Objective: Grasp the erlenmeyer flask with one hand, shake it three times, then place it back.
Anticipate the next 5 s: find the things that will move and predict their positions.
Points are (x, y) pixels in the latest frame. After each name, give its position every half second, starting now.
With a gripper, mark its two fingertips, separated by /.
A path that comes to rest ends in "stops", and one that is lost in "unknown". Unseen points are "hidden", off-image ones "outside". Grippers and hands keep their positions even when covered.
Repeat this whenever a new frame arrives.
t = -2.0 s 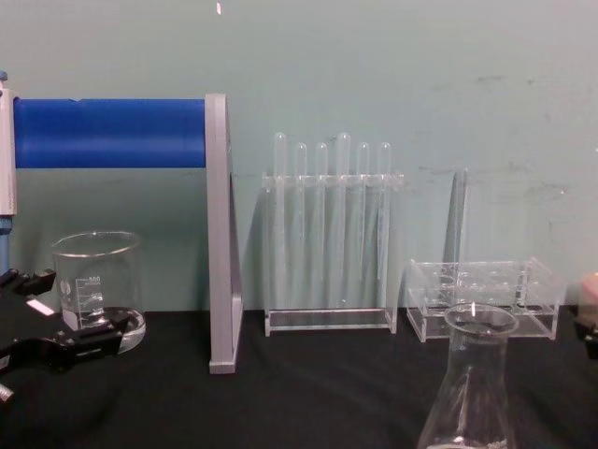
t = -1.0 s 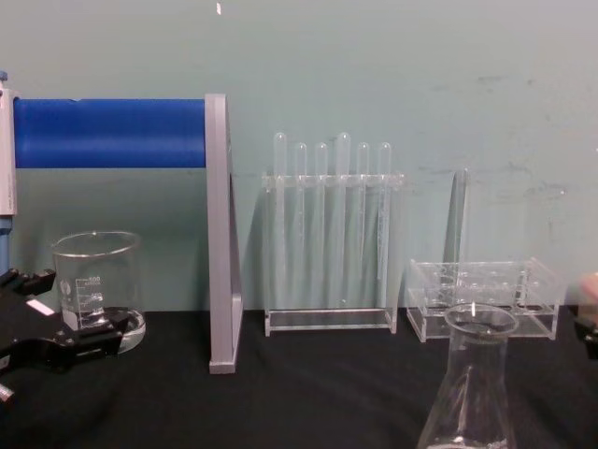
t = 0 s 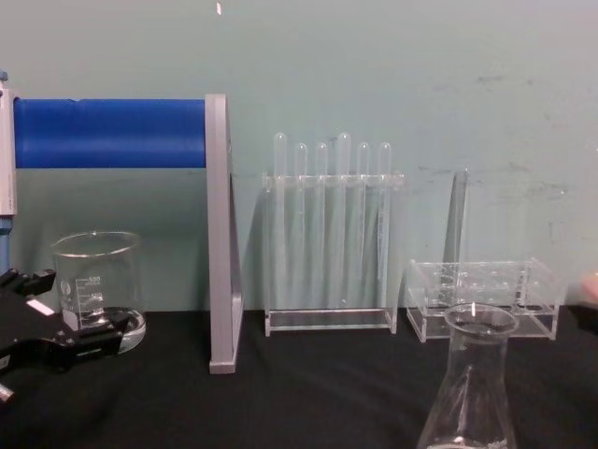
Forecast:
glass erlenmeyer flask: (468, 417) (468, 417) (468, 417) (468, 417) (468, 417) (468, 417) (469, 414) (470, 412) (473, 354) (475, 272) (474, 232)
robot's right gripper: (582, 309)/outside (584, 348)/outside (530, 374)/(563, 330) (478, 383)/(516, 331) (447, 366)/(488, 323) (430, 356)/(473, 316) (433, 352)/(469, 319) (443, 343)/(462, 326) (451, 281)/(471, 266) (458, 183)/(480, 170) (454, 144)/(477, 133)

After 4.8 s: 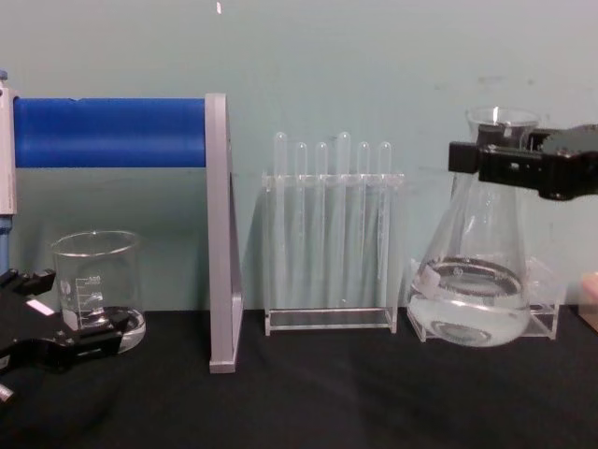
glass erlenmeyer flask: (475, 232) (473, 232) (420, 264) (372, 298) (336, 318) (361, 275) (421, 251) (431, 245) (366, 279) (318, 332) (331, 308)
robot's right gripper: (455, 151)/(478, 139) (452, 151)/(476, 140) (410, 169)/(432, 157) (343, 191)/(361, 176) (299, 216)/(317, 198) (324, 187)/(351, 171) (399, 177)/(430, 167) (417, 179)/(450, 170) (337, 180)/(366, 171) (274, 226)/(296, 207) (280, 220)/(303, 202)

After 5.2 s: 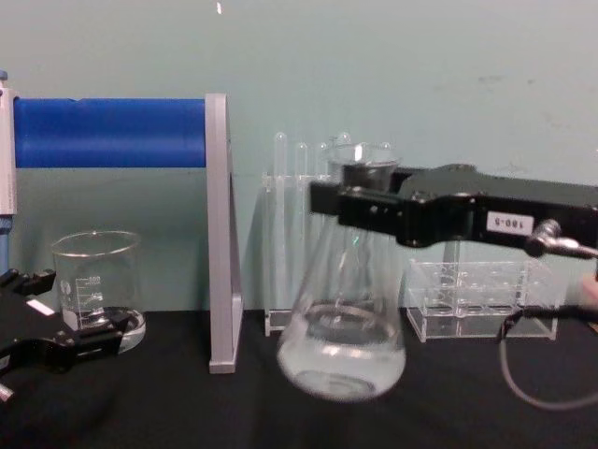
glass erlenmeyer flask: (347, 277) (428, 243) (423, 248) (367, 265) (346, 286) (347, 294) (422, 255) (442, 250) (378, 263) (351, 286) (346, 317)
robot's right gripper: (317, 189)/(344, 176) (426, 171)/(459, 163) (411, 168)/(443, 161) (312, 185)/(341, 172) (266, 228)/(290, 205) (315, 193)/(342, 180) (408, 181)/(440, 172) (423, 178)/(455, 171) (343, 173)/(372, 164) (324, 185)/(351, 174) (315, 227)/(340, 213)

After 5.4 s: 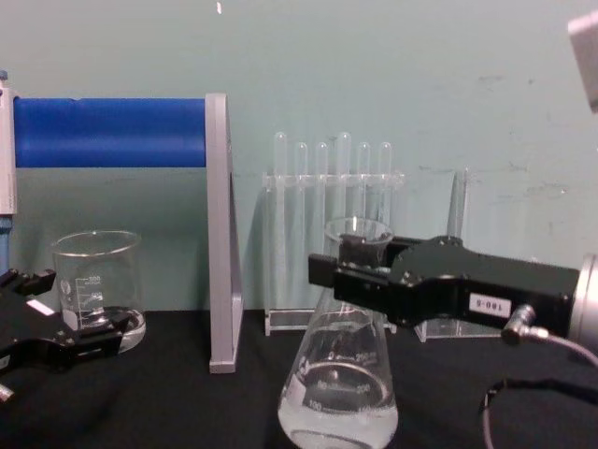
glass erlenmeyer flask: (343, 341) (344, 376) (346, 395) (349, 403) (347, 406) stops
robot's right gripper: (315, 261)/(340, 244) (314, 301)/(339, 282) (316, 323)/(341, 304) (317, 331)/(343, 312) (317, 331)/(344, 311) (304, 340)/(355, 301) (324, 338)/(376, 295) (435, 350)/(471, 302) (474, 251)/(543, 230) (457, 315)/(529, 296) (457, 317)/(530, 298)

